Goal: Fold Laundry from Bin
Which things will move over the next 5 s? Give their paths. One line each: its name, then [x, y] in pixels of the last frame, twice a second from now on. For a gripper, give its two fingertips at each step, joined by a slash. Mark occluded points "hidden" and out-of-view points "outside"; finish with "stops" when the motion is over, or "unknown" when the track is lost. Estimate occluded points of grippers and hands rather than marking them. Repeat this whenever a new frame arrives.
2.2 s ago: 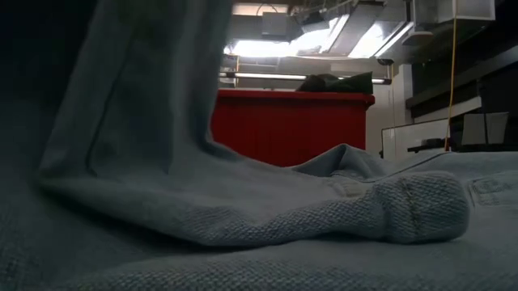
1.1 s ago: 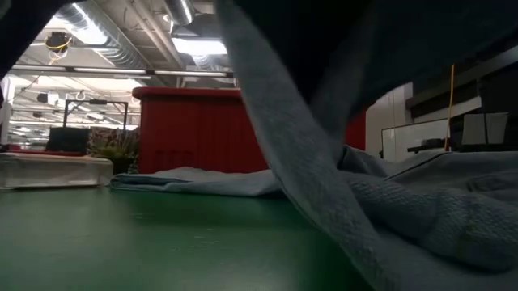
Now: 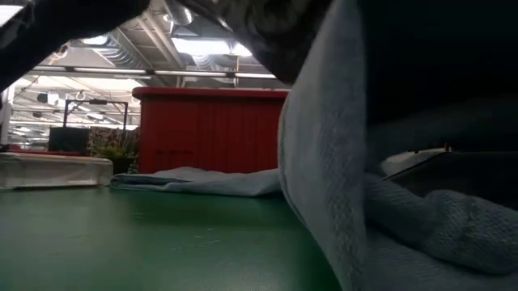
light blue denim shirt: [398, 154] [405, 168] [409, 172] stops

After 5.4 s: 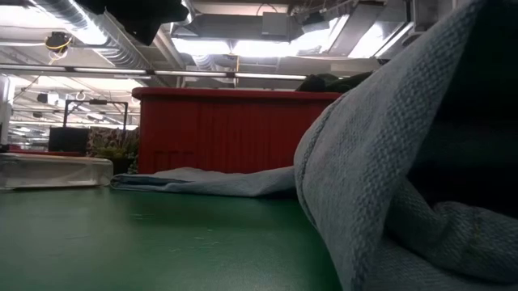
light blue denim shirt: [410, 173] [413, 176] [415, 179] [417, 183] [417, 183] [417, 183] [417, 183] [409, 186] [390, 188] [390, 183] [389, 182]
left gripper: [148, 44]/[186, 18] [148, 44]/[185, 15] [148, 44]/[184, 12] [147, 44]/[183, 10] [190, 60]/[243, 25] [232, 76]/[303, 40] [333, 165]/[350, 150] [308, 188]/[325, 179] [253, 109]/[325, 108] [265, 169]/[305, 164] [277, 183]/[311, 175]

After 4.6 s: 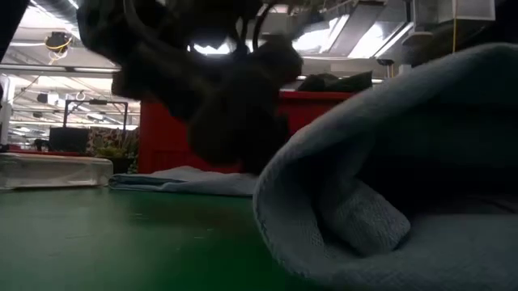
light blue denim shirt: [390, 182] [389, 183] [387, 183] [386, 184] [386, 185] [386, 186] [378, 204] [374, 219] stops
left gripper: [267, 181]/[301, 175] [279, 183]/[313, 175] [291, 185]/[325, 176] [292, 175]/[337, 164] [278, 148]/[350, 133] [263, 120]/[363, 101] [251, 166]/[339, 143] [250, 159]/[347, 134] [244, 131]/[346, 99] [237, 157]/[333, 123] [236, 199]/[333, 168]

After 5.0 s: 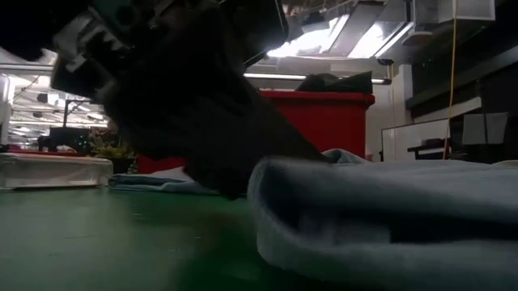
left gripper: [236, 199]/[333, 168] [259, 193]/[332, 172] [282, 188]/[330, 176] [265, 146]/[311, 142] [199, 66]/[257, 64] [165, 47]/[202, 43] [160, 85]/[168, 82] [134, 152]/[143, 149] [127, 162]/[144, 160] [121, 172]/[145, 170] [121, 179]/[144, 178]

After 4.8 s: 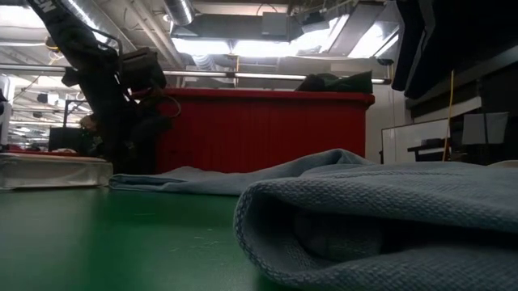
light blue denim shirt: [373, 220] [373, 220] [371, 218] [366, 217] [362, 215] [361, 210] [364, 206] [371, 205] [378, 213] [380, 217] [381, 215]
left gripper: [117, 178]/[146, 177] [126, 180]/[141, 179] [143, 164]/[157, 162] [131, 126]/[146, 123] [120, 103]/[134, 100] [165, 53]/[178, 51] [245, 22]/[257, 19] [354, 29]/[366, 25] [416, 102]/[428, 95] [431, 136]/[443, 127] [435, 130]/[453, 120]
right gripper: [396, 89]/[411, 98] [402, 91]/[419, 99] [416, 83]/[434, 87] outside outside outside outside outside outside outside outside

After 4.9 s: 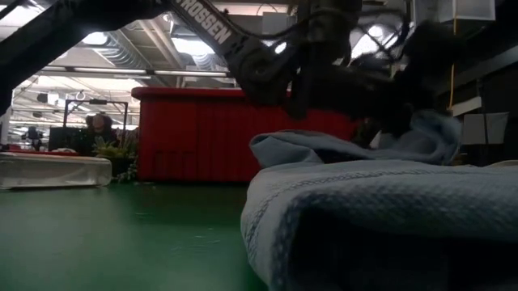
left gripper: [437, 126]/[452, 116] [429, 146]/[455, 133] [401, 155]/[449, 140] [374, 140]/[443, 112] [330, 95]/[405, 72] [253, 75]/[311, 75] [235, 114]/[256, 122] [213, 106]/[259, 113] [207, 102]/[262, 110] [209, 100]/[266, 106] [212, 98]/[271, 101]
right gripper: outside outside outside outside outside outside [492, 128]/[512, 131] [491, 145]/[511, 148] [492, 161]/[511, 162] outside outside

